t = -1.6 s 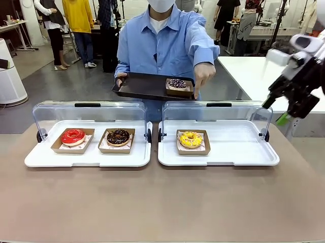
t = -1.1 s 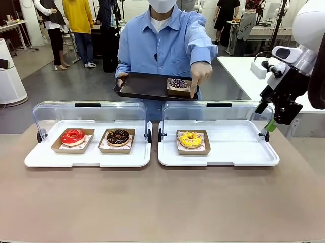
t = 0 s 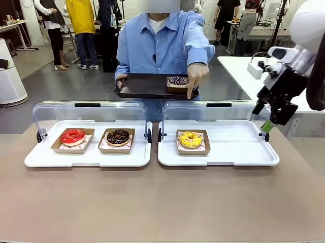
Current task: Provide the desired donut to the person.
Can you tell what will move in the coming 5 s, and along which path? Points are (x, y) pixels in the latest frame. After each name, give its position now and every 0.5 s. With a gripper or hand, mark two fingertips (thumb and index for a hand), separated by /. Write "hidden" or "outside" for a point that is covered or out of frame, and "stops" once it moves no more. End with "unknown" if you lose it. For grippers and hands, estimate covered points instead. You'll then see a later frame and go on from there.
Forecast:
human hand on the right: (190, 86)/(189, 99) (190, 86)/(189, 99) (189, 87)/(188, 100) (189, 88)/(188, 100) (190, 87)/(189, 100) (189, 87)/(187, 100) (189, 87)/(187, 100) (189, 86)/(187, 100) (191, 87)/(186, 97) (199, 81)/(195, 88) (205, 73)/(207, 82)
robot's right gripper: (256, 114)/(265, 130) (227, 127)/(231, 143) (212, 128)/(213, 143) (211, 127)/(212, 141) (209, 130)/(211, 144) (203, 141)/(206, 156) (201, 140)/(204, 154) (204, 142)/(207, 157) stops

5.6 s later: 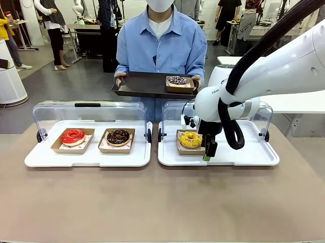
yellow donut in paper box: (192, 141) (192, 141) (192, 142) (191, 141) (193, 140) (192, 130) (186, 105) (185, 102) stops
white-sprinkled chocolate donut in paper box: (179, 84) (180, 83) (180, 83) (180, 83) (180, 82) (181, 82) (181, 82) (182, 79) (186, 87) stops
human hand on the left: (125, 74)/(119, 86) (126, 73)/(120, 85) (126, 73)/(120, 85) (126, 73)/(120, 85) (126, 73)/(120, 85) (127, 72)/(121, 84) (126, 72)/(120, 84) (125, 70)/(119, 82) (121, 77)/(113, 93) stops
human hand on the right: (192, 77)/(197, 90) (193, 77)/(197, 90) (193, 77)/(197, 90) (193, 77)/(197, 89) (193, 77)/(197, 89) (194, 76)/(198, 88) (194, 76)/(198, 87) (196, 73)/(200, 85) (202, 79)/(206, 93) stops
robot's right gripper: (204, 153)/(205, 158) (204, 156)/(204, 156) (204, 155)/(204, 155) (203, 152)/(203, 152) (208, 148)/(208, 149) (210, 140)/(210, 140) (207, 112)/(207, 113) (206, 108)/(206, 108) stops

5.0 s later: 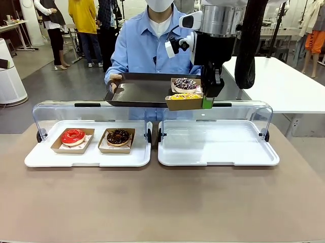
yellow donut in paper box: (185, 102) (176, 92) (155, 78) (143, 73) (140, 75) (141, 82) (143, 87) (142, 88) stops
black serving tray: (158, 90) (158, 90) (157, 90) (156, 90) (156, 90) (156, 90) (156, 90) (155, 90) (154, 90) (153, 90) (151, 90)
human hand on the right: (203, 79)/(206, 93) (203, 79)/(207, 93) (202, 79)/(206, 93) (201, 79)/(206, 93) (201, 79)/(206, 93) (201, 79)/(206, 93) (200, 79)/(205, 93) (199, 79)/(204, 93) (198, 79)/(203, 93) (197, 79)/(202, 93) (195, 78)/(200, 93)
robot's right gripper: (206, 108)/(206, 108) (200, 101)/(200, 101) (173, 78)/(173, 79) (159, 76)/(159, 76) (154, 80)/(154, 80) (154, 88)/(155, 89) (157, 95)/(157, 96) (156, 90)/(156, 100) (155, 85)/(155, 98) (155, 84)/(155, 97) (160, 83)/(161, 96)

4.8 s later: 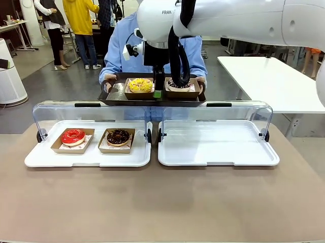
yellow donut in paper box: (140, 88) (140, 89) (138, 89) (138, 84) (144, 76) (161, 75) (197, 71) (222, 68) (240, 67) (256, 73) (267, 79)
black serving tray: (152, 90) (150, 90) (148, 90) (148, 87) (154, 79) (171, 77) (203, 73) (225, 68) (237, 67) (253, 72) (263, 79)
white-sprinkled chocolate donut in paper box: (182, 87) (180, 87) (178, 87) (178, 83) (181, 76) (193, 74) (217, 66) (231, 62) (237, 60) (247, 64) (256, 71)
human hand on the left: (116, 77)/(108, 92) (114, 77)/(107, 92) (112, 78)/(104, 93) (112, 74)/(104, 88) (119, 69)/(112, 81) (135, 68)/(131, 80) (168, 70)/(172, 80) (200, 71)/(207, 78) (226, 72)/(233, 79) (249, 80)/(256, 85) (265, 87)/(272, 92)
human hand on the right: (196, 78)/(201, 93) (194, 78)/(199, 93) (191, 79)/(196, 93) (191, 76)/(196, 90) (193, 71)/(198, 82) (202, 68)/(208, 77) (223, 60)/(229, 69) (225, 56)/(232, 61) (226, 55)/(224, 59) (234, 59)/(231, 62) (242, 65)/(243, 67)
robot's right gripper: (156, 84)/(156, 97) (176, 78)/(181, 92) (239, 84)/(248, 102) (248, 101)/(255, 119) (247, 100)/(255, 118) (247, 100)/(255, 118) (247, 100)/(255, 118) (247, 100)/(255, 118) (277, 79)/(289, 92) outside outside

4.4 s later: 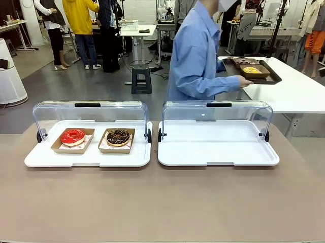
yellow donut in paper box: (254, 71) (265, 78) (275, 84) (282, 88) stops
black serving tray: (251, 71) (261, 77) (272, 84) (278, 88) stops
white-sprinkled chocolate donut in paper box: (245, 63) (254, 69) (263, 76) (269, 80) stops
human hand on the left: (245, 79)/(253, 83) (261, 86)/(269, 91) (278, 93)/(284, 98) (287, 97)/(293, 103) stops
human hand on the right: (232, 58)/(229, 61) (241, 64)/(240, 66) (249, 70)/(252, 72) (254, 74)/(259, 75) stops
robot's right gripper: (322, 74)/outside outside stops

